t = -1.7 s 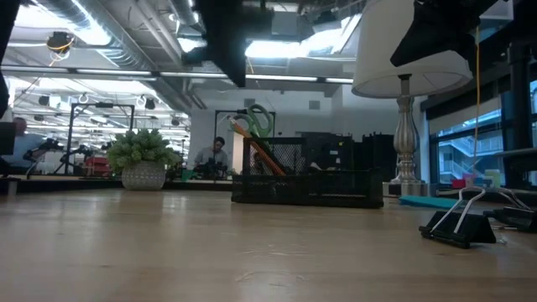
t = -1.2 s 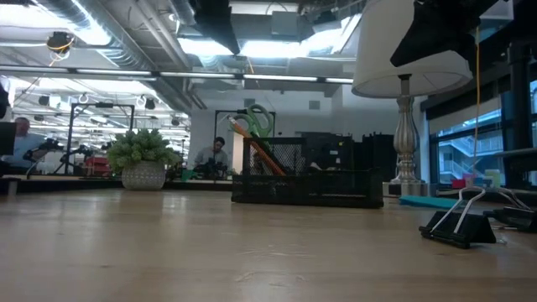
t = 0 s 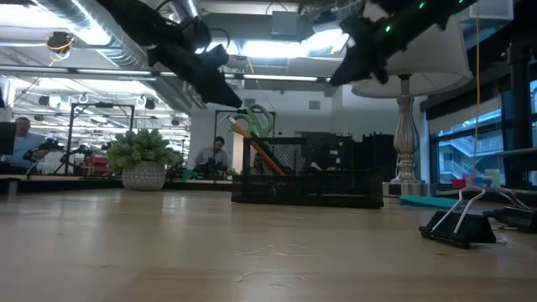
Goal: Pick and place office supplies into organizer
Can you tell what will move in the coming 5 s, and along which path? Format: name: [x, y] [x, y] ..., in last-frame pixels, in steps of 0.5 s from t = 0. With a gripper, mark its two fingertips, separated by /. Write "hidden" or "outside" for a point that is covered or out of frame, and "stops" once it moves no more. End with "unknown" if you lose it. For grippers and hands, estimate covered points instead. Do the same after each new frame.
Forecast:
robot's left gripper: [239, 105]/[240, 103] [243, 100]/[244, 97] [243, 100]/[244, 97] [242, 100]/[244, 98] [239, 106]/[240, 103] [239, 106]/[240, 103] [239, 106]/[240, 103] [239, 106]/[240, 103] [223, 130]/[224, 130] [228, 169]/[228, 169] [232, 178]/[232, 179]
robot's right gripper: [329, 84]/[331, 85] [313, 100]/[313, 100] [299, 112]/[301, 114] [303, 122]/[305, 121] [299, 152]/[297, 150] [291, 173]/[286, 172] [297, 198]/[292, 195] [297, 199]/[294, 198] [296, 198]/[295, 198] [290, 195]/[290, 196] [287, 194]/[287, 195]

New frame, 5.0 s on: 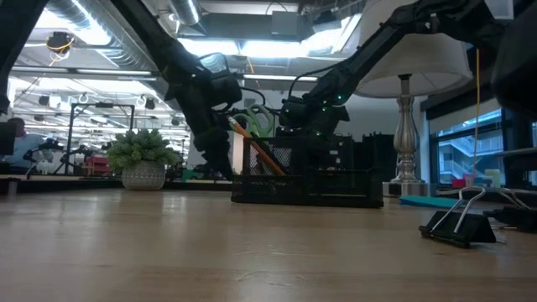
black pen: hidden hidden hidden hidden hidden [233, 105] [256, 74] [258, 78] [264, 68] [271, 85] [270, 104]
robot's left gripper: [232, 178]/[232, 179] [232, 187]/[232, 189] [232, 187]/[232, 188] [224, 188]/[224, 188] [213, 158]/[213, 158] [211, 97]/[211, 98] [229, 60]/[228, 61] [234, 60]/[234, 61] [243, 55]/[242, 56] [251, 73]/[250, 74] [240, 88]/[240, 89]
robot's right gripper: [287, 194]/[287, 195] [283, 192]/[283, 193] [283, 192]/[283, 193] [287, 192]/[286, 194] [293, 176]/[295, 181] [294, 148]/[302, 158] [303, 153]/[311, 162] [302, 154]/[309, 162] [307, 156]/[314, 164] [314, 162]/[321, 167] [312, 137]/[317, 141]

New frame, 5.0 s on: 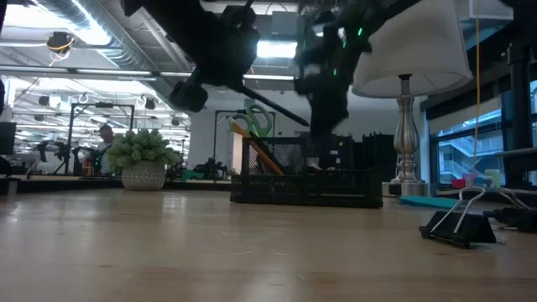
black pen: [270, 104] [267, 115] [263, 127] [269, 146] [269, 153] stops
robot's left gripper: [240, 88]/[240, 89] [236, 94]/[235, 95] [235, 108]/[235, 109] [239, 121]/[237, 123] [244, 115]/[238, 122] [259, 71]/[256, 79] [270, 14]/[271, 9] [235, 34]/[235, 28] [210, 34]/[207, 28] [204, 45]/[200, 40] [204, 46]/[199, 41]
robot's right gripper: [312, 137]/[317, 141] [327, 59]/[331, 69] [358, 36]/[358, 52] [360, 40]/[361, 55] [360, 41]/[361, 56] [362, 44]/[362, 59] [372, 22]/[366, 45] [377, 59]/[383, 85] [404, 96]/[423, 121] [423, 176]/[448, 195] [451, 174]/[478, 195]

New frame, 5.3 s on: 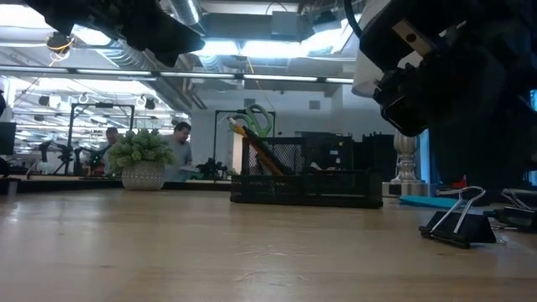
black binder clip: [458, 224] [399, 196] [341, 168] [282, 140] [293, 165] [293, 179] [291, 190] stops
robot's right gripper: [449, 180]/[476, 201] [450, 204]/[469, 219] [398, 179]/[399, 180] [284, 132]/[285, 132] [293, 158]/[293, 158] [290, 169]/[292, 169] [287, 158]/[297, 162] [365, 105]/[375, 114] [457, 118]/[469, 123] [478, 177]/[488, 174] [492, 181]/[504, 177]

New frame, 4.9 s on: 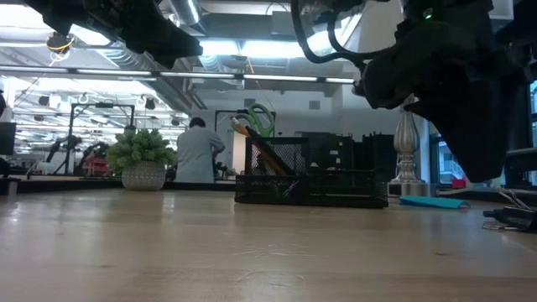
black binder clip: [516, 216] [516, 216] [516, 216] [517, 216] [518, 214] [400, 183] [312, 169] [296, 179] [284, 186] stops
robot's left gripper: [203, 52]/[199, 47] [203, 52]/[198, 47] [202, 52]/[198, 47] [202, 53]/[198, 48] [201, 55]/[197, 50] [201, 56]/[197, 51] [201, 55]/[197, 50] [200, 57]/[196, 52] [200, 59]/[196, 54] stops
robot's right gripper: [484, 181]/[497, 177] [500, 189]/[512, 184] [499, 202]/[513, 194] [514, 213]/[527, 205] [509, 207]/[512, 206] [434, 186]/[435, 186] [279, 154]/[279, 154] [278, 173]/[278, 173] [277, 183]/[280, 183] [291, 152]/[304, 151] [410, 112]/[420, 111]

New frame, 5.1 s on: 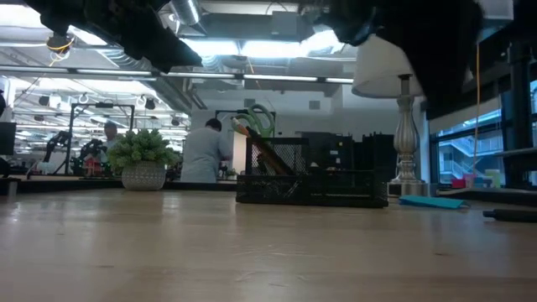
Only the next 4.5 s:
green highlighter: hidden hidden hidden hidden hidden hidden hidden [351, 148] [296, 140] [285, 166]
robot's right gripper: [439, 114]/[449, 112] outside outside outside outside outside outside [420, 160]/[422, 164] [282, 135]/[285, 137] [284, 169]/[286, 169]

